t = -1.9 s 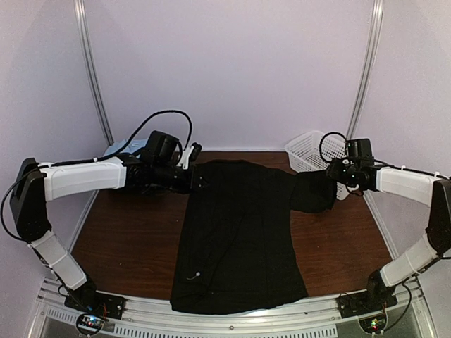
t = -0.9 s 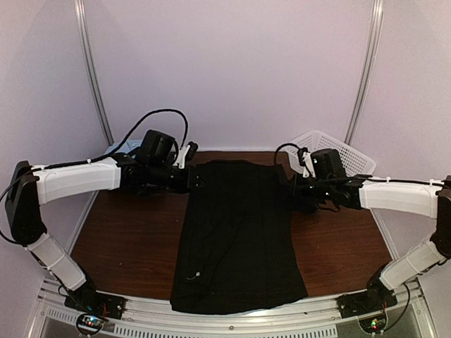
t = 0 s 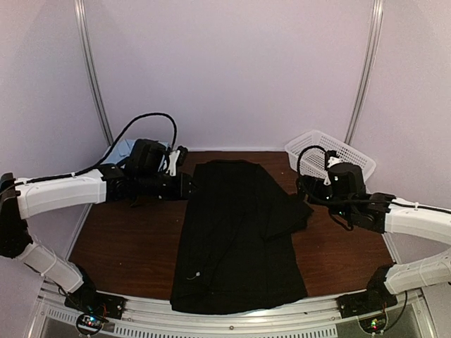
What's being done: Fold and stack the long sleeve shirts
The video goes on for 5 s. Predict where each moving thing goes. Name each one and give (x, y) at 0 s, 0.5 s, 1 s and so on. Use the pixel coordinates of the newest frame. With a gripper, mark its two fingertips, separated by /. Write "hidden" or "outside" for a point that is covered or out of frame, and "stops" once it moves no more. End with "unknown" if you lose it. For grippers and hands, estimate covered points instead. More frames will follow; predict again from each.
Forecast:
left gripper: (198, 187)/(198, 191) (195, 185)/(195, 189) (203, 180)/(203, 184) (213, 177)/(213, 183) (222, 179)/(221, 184) (229, 181)/(227, 187) (226, 191)/(225, 198) (224, 202)/(222, 209) (228, 206)/(227, 209) (215, 177)/(214, 180) (195, 146)/(195, 149)
right gripper: (295, 183)/(296, 190) (305, 191)/(306, 199) (308, 204)/(310, 211) (295, 203)/(296, 207) (280, 195)/(280, 198) (263, 191)/(263, 193) (245, 202)/(245, 205) (227, 213)/(227, 216) (225, 213)/(225, 218) (257, 211)/(258, 218) (279, 235)/(280, 243)

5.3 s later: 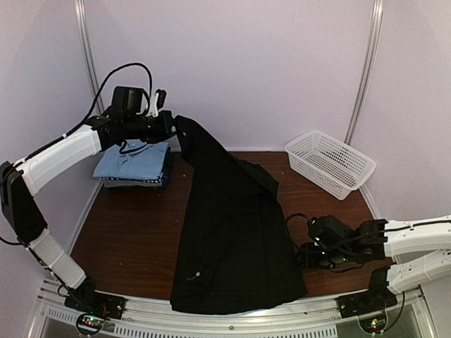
black long sleeve shirt: (231, 230) (231, 228) (231, 228) (227, 227) (221, 227) (219, 228) (220, 232) (221, 236) (222, 240) stops
left gripper: (181, 125)/(181, 127) (183, 121)/(183, 124) (184, 119)/(184, 122) (179, 112)/(179, 115) (173, 103)/(173, 106) (170, 104)/(170, 107) (177, 119)/(177, 122) (190, 143)/(190, 146) (210, 183)/(208, 185) (220, 216)/(219, 218) (219, 232)/(217, 234)
right gripper: (294, 252)/(295, 261) (297, 269)/(298, 277) (299, 280)/(300, 285) (280, 281)/(281, 284) (255, 279)/(256, 282) (239, 282)/(240, 285) (237, 274)/(239, 280) (251, 239)/(253, 246) (261, 217)/(263, 225) (260, 222)/(262, 230) (260, 226)/(262, 234)

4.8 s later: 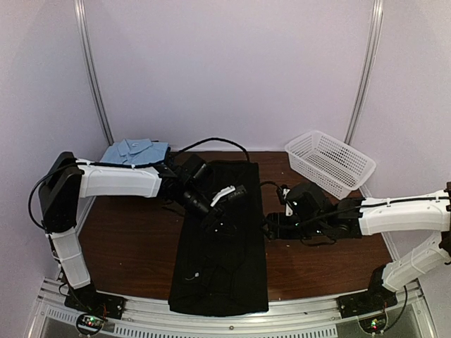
left gripper: (223, 229)/(221, 231) (215, 236)/(212, 239) (211, 241)/(209, 243) (209, 245)/(207, 247) (208, 247)/(206, 249) (212, 246)/(209, 248) (230, 237)/(228, 240) (232, 232)/(230, 236) (229, 228)/(227, 232) (227, 225)/(224, 229) (225, 224)/(222, 229)
right gripper: (260, 225)/(262, 232) (260, 228)/(262, 236) (260, 230)/(262, 238) (260, 232)/(262, 239) (260, 232)/(262, 240) (260, 232)/(262, 240) (262, 229)/(264, 237) (258, 237)/(261, 244) (252, 249)/(255, 256) (247, 262)/(250, 267) (250, 275)/(252, 277)

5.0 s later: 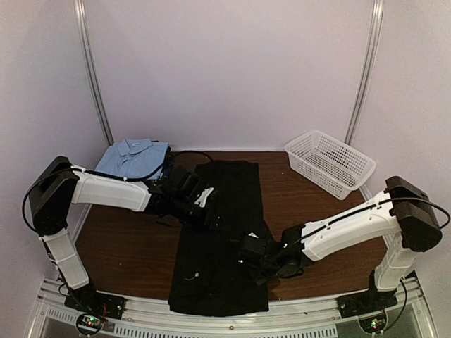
left gripper: (225, 224)/(222, 229) (220, 221)/(217, 226) (212, 214)/(210, 219) (210, 209)/(208, 214) (214, 198)/(212, 203) (215, 196)/(212, 202) (212, 200)/(209, 207) (210, 201)/(208, 208) (209, 202)/(207, 208) (209, 202)/(206, 208) (206, 200)/(204, 206)
right gripper: (250, 276)/(252, 278) (247, 275)/(249, 277) (241, 282)/(243, 284) (236, 287)/(239, 290) (246, 247)/(248, 252) (252, 206)/(254, 213) (246, 195)/(248, 201) (237, 189)/(240, 195) (229, 183)/(231, 188) (231, 179)/(233, 183) (233, 172)/(235, 177)

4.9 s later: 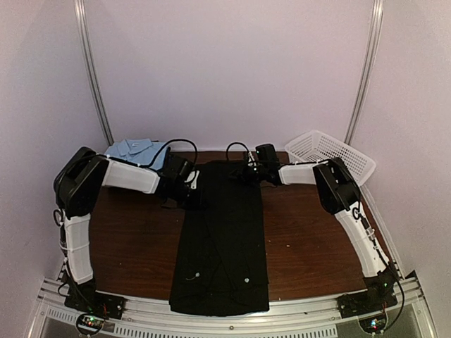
black long sleeve shirt: (223, 241) (223, 241) (223, 241) (225, 237) (229, 229) stops
left gripper: (208, 202)/(205, 208) (207, 203)/(204, 207) (208, 208)/(206, 211) (209, 207)/(208, 209) (211, 199)/(210, 201) (206, 192)/(203, 199) (190, 217)/(187, 225) (184, 244)/(179, 251) (189, 254)/(185, 262) (191, 256)/(187, 264) (192, 258)/(189, 265)
right gripper: (233, 175)/(235, 180) (233, 178)/(235, 182) (234, 188)/(235, 191) (235, 189)/(237, 191) (238, 182)/(239, 184) (246, 169)/(248, 175) (260, 197)/(263, 205) (271, 237)/(275, 245) (272, 256)/(275, 264) (270, 258)/(272, 265) (269, 260)/(271, 266)

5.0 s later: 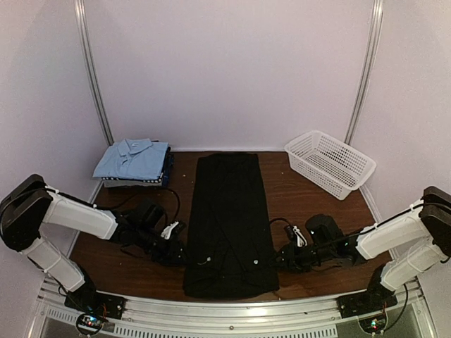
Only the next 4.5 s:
black long sleeve shirt: (230, 228) (230, 228) (230, 228) (230, 228) (227, 215) (227, 201) stops
left gripper: (192, 258)/(189, 265) (193, 260)/(191, 265) (195, 262)/(193, 265) (195, 262)/(194, 264) (200, 235)/(199, 238) (200, 212)/(199, 215) (197, 211)/(197, 214) (195, 213)/(194, 218) (193, 214)/(190, 221) (191, 215)/(187, 225)
right gripper: (269, 260)/(271, 266) (269, 262)/(271, 266) (269, 263)/(270, 266) (267, 260)/(268, 262) (259, 232)/(259, 235) (257, 209)/(258, 212) (259, 210)/(260, 212) (256, 212)/(258, 217) (251, 213)/(253, 219) (246, 213)/(248, 221)

